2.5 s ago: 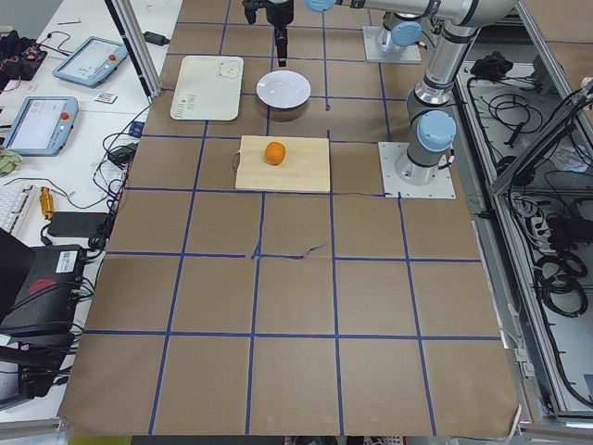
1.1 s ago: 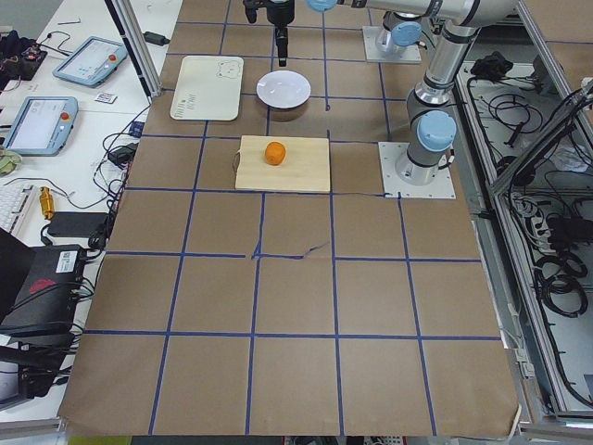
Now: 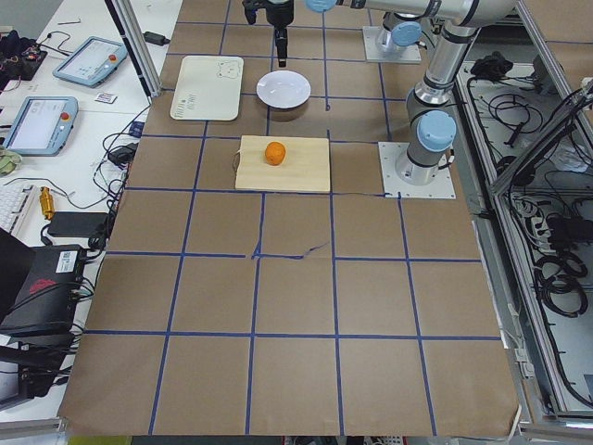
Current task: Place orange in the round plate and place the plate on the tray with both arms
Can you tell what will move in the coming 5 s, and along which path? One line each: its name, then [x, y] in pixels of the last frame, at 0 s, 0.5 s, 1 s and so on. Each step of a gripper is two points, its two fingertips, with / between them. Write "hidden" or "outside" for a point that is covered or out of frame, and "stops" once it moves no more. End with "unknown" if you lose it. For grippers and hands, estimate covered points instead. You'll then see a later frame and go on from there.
orange: [275, 153] [275, 153] [275, 153] [275, 153] [275, 152] [274, 133] [274, 114] [280, 95] [284, 89] stops
robot's left gripper: [284, 69]/[282, 50] [286, 70]/[284, 52] [286, 112]/[283, 94] [280, 153]/[280, 136] [280, 162]/[283, 146] [278, 158]/[281, 146] [277, 128]/[277, 115] [289, 100]/[287, 89] [293, 94]/[289, 82] [282, 88]/[277, 71] [266, 86]/[263, 68]
robot's right gripper: outside outside outside outside outside outside outside outside outside outside [275, 13]/[275, 6]

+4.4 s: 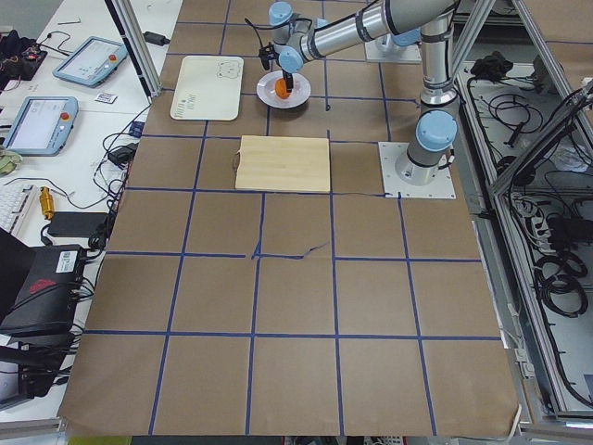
orange: [284, 88] [284, 88] [285, 88] [285, 88] [285, 88] [285, 88] [285, 88] [285, 90] [263, 83] [238, 76] [218, 73]
white round plate: [284, 89] [284, 89] [284, 89] [284, 89] [284, 89] [284, 89] [283, 89] [283, 92] [259, 84] [234, 76] [215, 73]
robot's left gripper: [287, 90]/[283, 74] [269, 86]/[265, 68] [265, 75]/[262, 56] [274, 62]/[273, 43] [283, 67]/[282, 48] [279, 68]/[277, 50] stops
robot's right gripper: outside [274, 5]/outside [275, 37]/[277, 33] [278, 65]/[281, 63] [280, 75]/[283, 73] [282, 80]/[284, 77] [283, 83]/[286, 80] [284, 87]/[285, 85] [278, 83]/[278, 82] [251, 69]/[251, 69] [217, 68]/[217, 68]

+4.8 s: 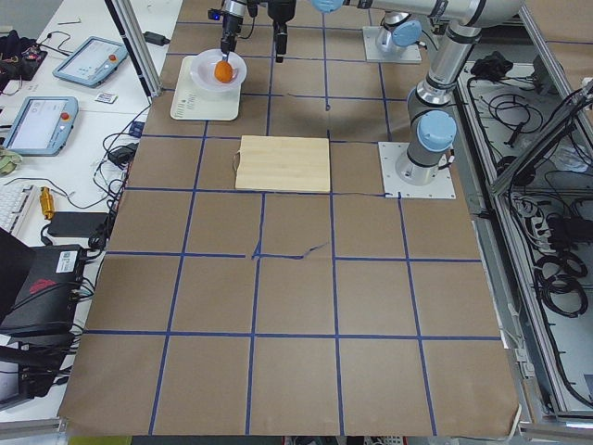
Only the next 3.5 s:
orange: [223, 71] [210, 76] [200, 80] stops
white round plate: [219, 70] [209, 76] [202, 80] stops
robot's right gripper: [227, 67]/[227, 66] [211, 73]/[211, 73] [209, 72]/[212, 71] [214, 47]/[217, 37] [234, 7]/outside outside stops

